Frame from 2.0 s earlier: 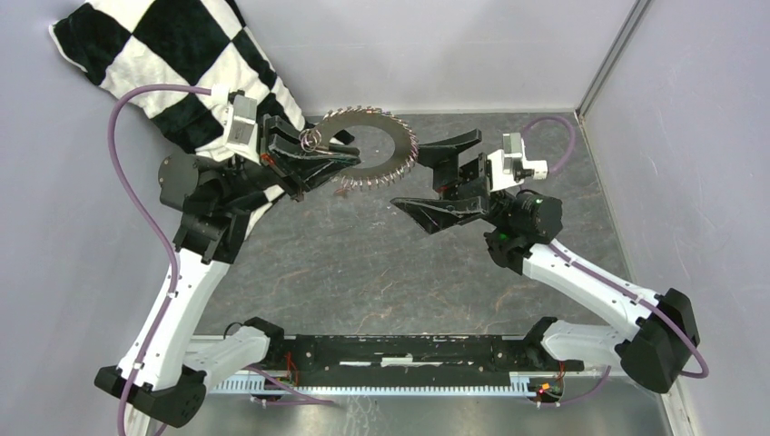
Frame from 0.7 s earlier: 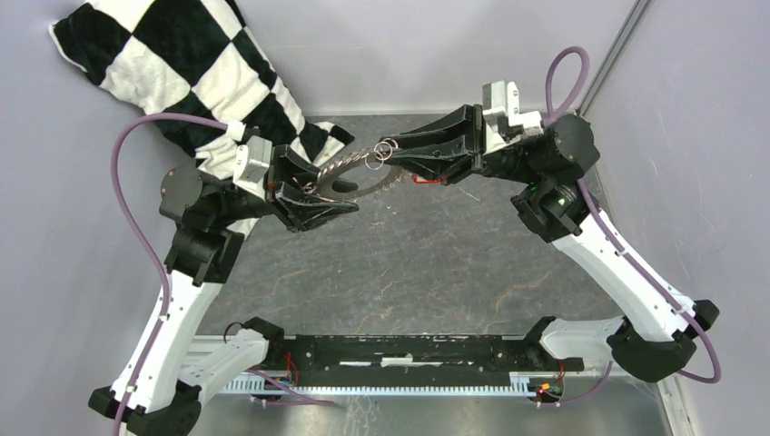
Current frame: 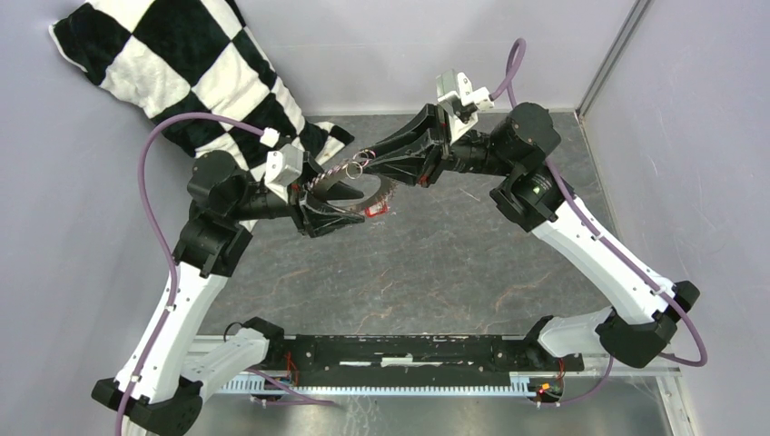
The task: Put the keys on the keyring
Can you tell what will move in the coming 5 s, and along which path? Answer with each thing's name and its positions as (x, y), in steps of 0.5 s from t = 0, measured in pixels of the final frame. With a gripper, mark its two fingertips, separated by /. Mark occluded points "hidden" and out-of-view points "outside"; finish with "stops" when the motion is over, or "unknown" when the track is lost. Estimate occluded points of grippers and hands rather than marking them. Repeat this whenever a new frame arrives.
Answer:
key with red tag: (377, 210) (384, 214) (383, 217) (397, 218) (396, 222) (391, 231) (391, 239) (392, 235) (388, 225) stops
robot's left gripper: (364, 194)/(365, 216) (365, 200)/(365, 208) (365, 200)/(365, 208) (365, 205)/(365, 212) (365, 211)/(364, 219) (325, 151)/(353, 183) (332, 195)/(343, 241) (350, 234)/(345, 255) (361, 225)/(360, 230) (365, 216)/(364, 218) (368, 207)/(367, 208)
robot's right gripper: (360, 161)/(360, 154) (357, 170)/(357, 154) (381, 191)/(384, 157) (387, 175)/(387, 175) (382, 177)/(382, 177) (387, 176)/(387, 176) (385, 181)/(385, 181) (388, 186)/(388, 186) (387, 189)/(387, 189) stops

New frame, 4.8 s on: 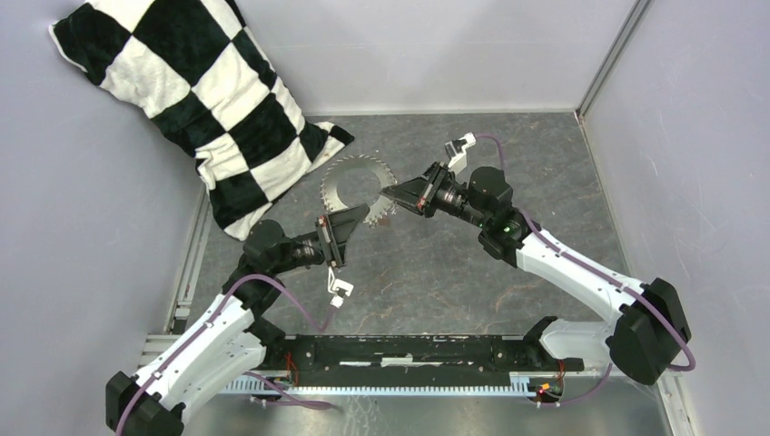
metal keyring disc with small rings: (359, 189) (363, 196) (368, 204) (372, 208) (373, 202) (374, 197) (364, 197) (363, 196) (369, 205) (371, 222) (372, 227)
key with red tag: (384, 222) (393, 222) (402, 222) (409, 220) (409, 210) (409, 205) (393, 210) (374, 210) (364, 222) (355, 240) (363, 243)
robot's left gripper: (367, 207)/(367, 208) (358, 205)/(359, 211) (372, 209)/(374, 219) (380, 179)/(382, 188) (381, 175)/(382, 185) (377, 172)/(378, 182) (370, 170)/(371, 181) (352, 162)/(366, 208) (325, 180)/(340, 226) (354, 214)/(355, 232) (354, 220)/(355, 231)
robot's right gripper: (384, 192)/(384, 192) (406, 171)/(420, 174) (433, 215)/(442, 173) (434, 242)/(438, 198) (423, 225)/(423, 185) (402, 210)/(401, 196) (402, 208)/(402, 208) (409, 200)/(409, 200) (408, 209)/(408, 209) (399, 220)/(399, 220) (399, 225)/(399, 225)

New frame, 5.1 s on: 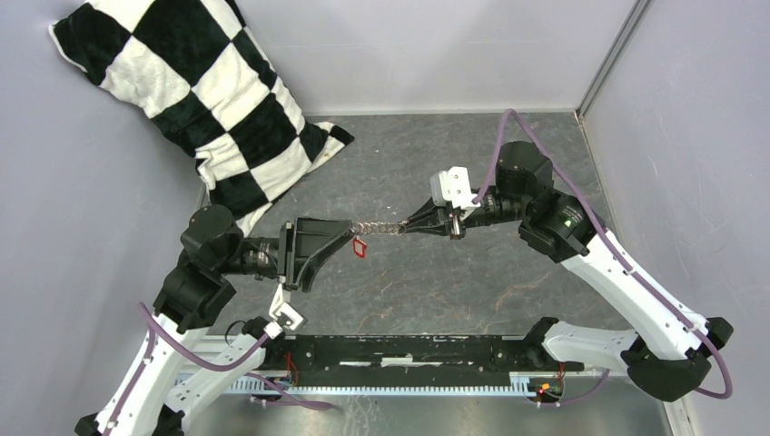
metal keyring disc with small rings: (372, 228) (372, 228) (372, 227) (367, 230) (363, 232) (359, 230) stops

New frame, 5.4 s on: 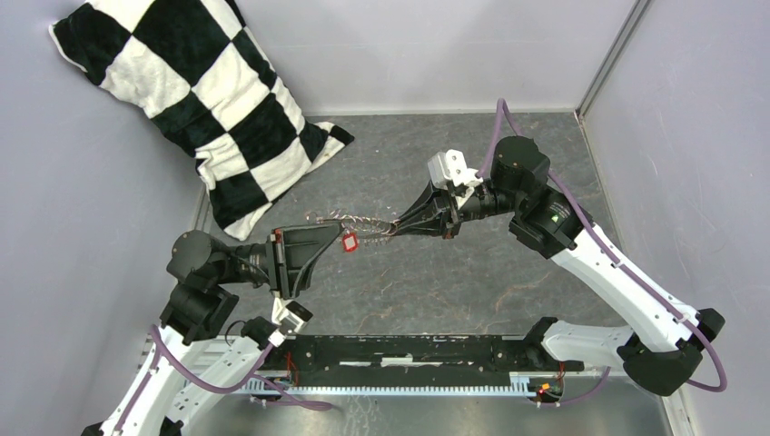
metal keyring disc with small rings: (356, 226) (355, 227) (354, 228) (354, 230) (353, 230) (353, 232) (354, 232) (356, 230) (352, 219) (347, 206) (349, 198)
key with red tag: (349, 242) (349, 240) (349, 236) (347, 236) (342, 240) (343, 239) (343, 244) (344, 244) (347, 225) (346, 205) (337, 195)
robot's left gripper: (342, 225)/(345, 224) (344, 223)/(348, 222) (341, 221)/(345, 219) (341, 221)/(345, 219) (342, 223)/(346, 222) (343, 223)/(347, 223) (343, 224)/(345, 224) (344, 226)/(344, 226) (344, 202)/(344, 202) (345, 185)/(345, 185) (342, 178)/(342, 178)
robot's right gripper: (389, 229)/(389, 229) (388, 229)/(388, 229) (388, 229)/(388, 229) (386, 233)/(386, 233) (385, 234)/(385, 234) (384, 234)/(384, 234) (384, 236)/(384, 236) (384, 236)/(383, 233) (389, 223)/(397, 184) (382, 198)/(394, 157) (350, 208)/(355, 184)

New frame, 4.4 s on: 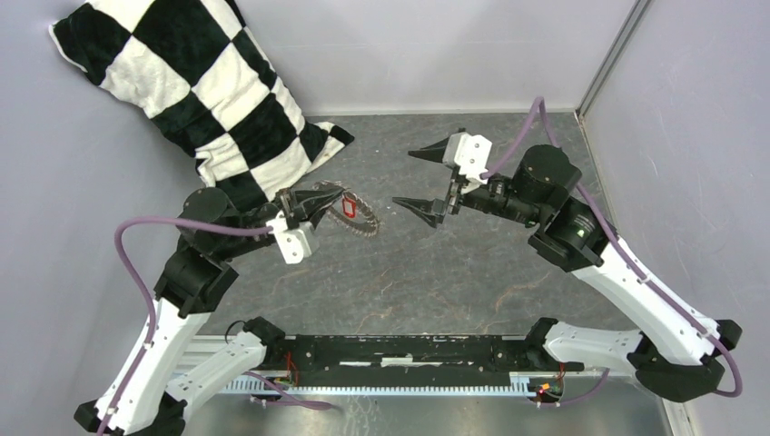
metal keyring disc with small rings: (347, 208) (350, 196) (348, 203) (346, 197) (342, 199) (349, 212) (352, 206) (350, 195) (362, 191) (411, 190) (420, 217)
key with red tag: (349, 207) (337, 195) (337, 194) (344, 189) (349, 185) (353, 197) (355, 194) (355, 181) (363, 176) (404, 165) hidden
robot's left gripper: (345, 189)/(345, 189) (343, 178)/(343, 178) (342, 177)/(342, 177) (341, 177)/(341, 177) (339, 180)/(339, 180) (343, 188)/(343, 188) (342, 173)/(342, 173) (343, 169)/(343, 169) (330, 147)/(356, 178) (328, 146)/(359, 165) (285, 172)/(316, 181)
robot's right gripper: (393, 197)/(407, 153) (352, 211)/(356, 185) (342, 204)/(348, 186) (342, 194)/(347, 185) (353, 185)/(356, 180) (373, 197)/(388, 168) (374, 247)/(383, 203) (366, 215)/(374, 197) (370, 200)/(370, 200) (432, 203)/(432, 203) (427, 226)/(427, 224)

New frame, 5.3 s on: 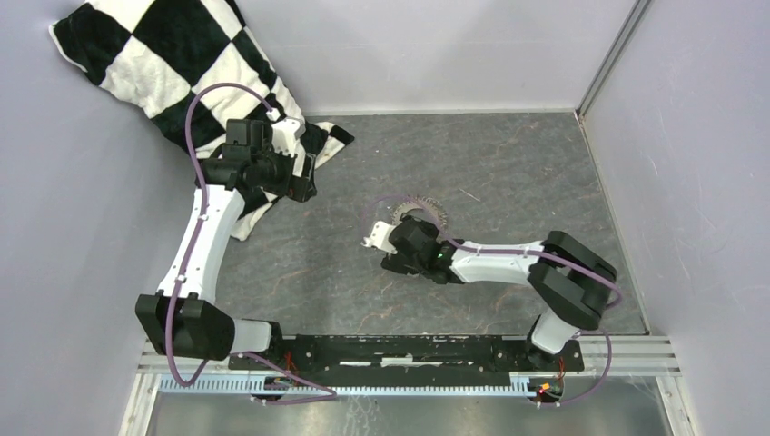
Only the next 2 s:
robot's left gripper: (284, 181)/(315, 191) (265, 189)/(295, 192) (269, 212)/(297, 214) (269, 212)/(298, 214) (279, 200)/(308, 202)
robot's right gripper: (411, 256)/(423, 226) (494, 202)/(529, 202) (538, 238)/(572, 248) (527, 210)/(563, 215) (522, 211)/(558, 214)

